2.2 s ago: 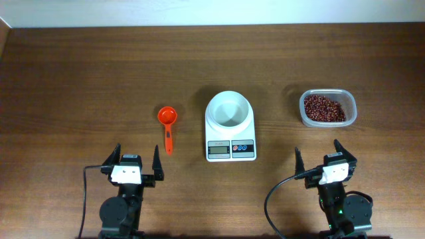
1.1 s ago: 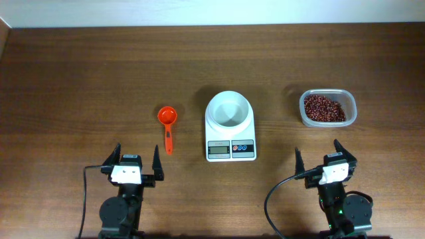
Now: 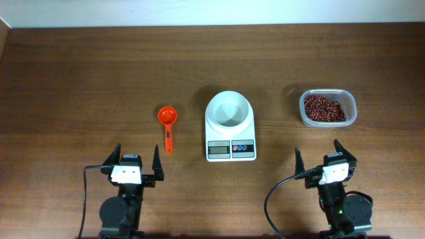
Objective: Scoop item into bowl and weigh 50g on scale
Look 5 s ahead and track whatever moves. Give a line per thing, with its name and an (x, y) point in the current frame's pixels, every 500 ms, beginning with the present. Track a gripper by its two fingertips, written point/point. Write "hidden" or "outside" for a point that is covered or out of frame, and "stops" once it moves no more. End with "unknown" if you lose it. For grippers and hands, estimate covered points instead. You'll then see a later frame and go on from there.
robot's left gripper: (121, 145)/(156, 147) (121, 145)/(156, 147) (123, 144)/(159, 147) (129, 135)/(166, 147) (163, 126)/(189, 131) (178, 128)/(178, 128) (171, 121)/(171, 121) (170, 114)/(170, 114) (171, 110)/(171, 110) (159, 106)/(169, 106) (156, 130)/(176, 129)

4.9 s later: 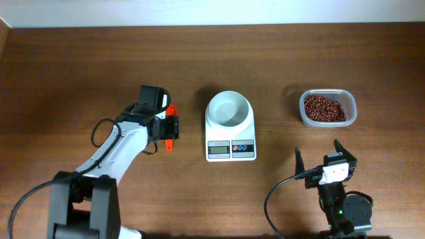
robot's left gripper: (154, 130)/(176, 129) (156, 130)/(176, 129) (159, 130)/(173, 129) (161, 130)/(174, 130) (164, 126)/(173, 126) (167, 126)/(176, 126) (166, 126)/(177, 126) (161, 127)/(182, 126) (166, 127)/(177, 126) stops

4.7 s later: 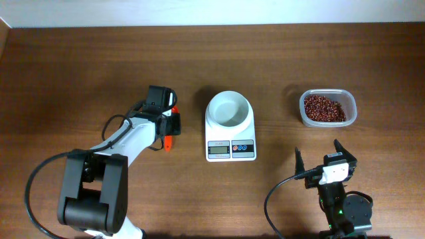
orange measuring scoop: (169, 123) (169, 123) (170, 120) (174, 110) (182, 99) (191, 93) (199, 94) (207, 95) (212, 95) stops
robot's left gripper: (167, 125)/(174, 125) (168, 125)/(173, 125) (169, 126)/(173, 125) (173, 112)/(174, 109) (185, 99)/(185, 95) (199, 102)/(199, 97) (215, 107)/(215, 102) (215, 103)/(215, 99) stops
robot's right gripper: (298, 148)/(333, 141) (298, 148)/(333, 141) (298, 148)/(333, 141) (299, 147)/(335, 139) (296, 131)/(330, 120) (257, 98)/(265, 96) (205, 113)/(221, 111) (208, 105)/(219, 105) (212, 102)/(217, 102) (212, 102)/(219, 102) (210, 105)/(216, 105)

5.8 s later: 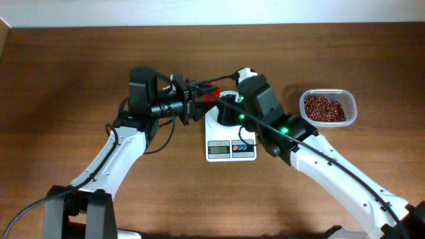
orange measuring scoop: (212, 94) (306, 101) (341, 105) (336, 107) (337, 107) (335, 106) (336, 107) (337, 107) stops
robot's left gripper: (215, 104)/(216, 90) (215, 92)/(218, 80) (210, 99)/(220, 100) (208, 98)/(220, 101) (207, 98)/(219, 101) (207, 98)/(220, 101) (207, 98)/(220, 101) (205, 98)/(219, 101) (204, 100)/(219, 103) (202, 102)/(202, 102) (235, 136)/(235, 136)
robot's right gripper: (219, 102)/(219, 102) (317, 93)/(318, 93) (344, 101)/(344, 101) (336, 104)/(337, 104) (331, 105)/(338, 106) (328, 98)/(350, 99) (326, 103)/(350, 105) (340, 102)/(352, 102) (333, 100)/(344, 101) (332, 101)/(347, 102) (324, 101)/(356, 103)

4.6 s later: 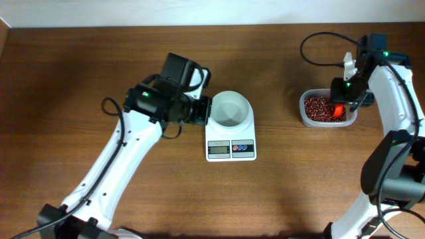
robot's left gripper: (206, 110)/(206, 110) (242, 142)/(242, 142) (241, 150)/(241, 150) (240, 149)/(240, 149) (240, 153)/(240, 153) (238, 148)/(238, 148) (236, 139)/(236, 139) (237, 149)/(237, 149) (240, 158)/(240, 158) (238, 154)/(238, 154) (238, 151)/(238, 151)

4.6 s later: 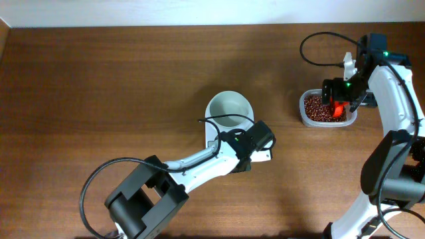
robot's left gripper: (237, 153)/(237, 153) (238, 151)/(238, 151) (241, 139)/(241, 139) (250, 140)/(250, 140) (152, 93)/(152, 93) (141, 92)/(141, 92) (197, 151)/(197, 151) (211, 157)/(211, 157) (208, 164)/(227, 172) (199, 159)/(230, 171) (199, 159)/(230, 171)

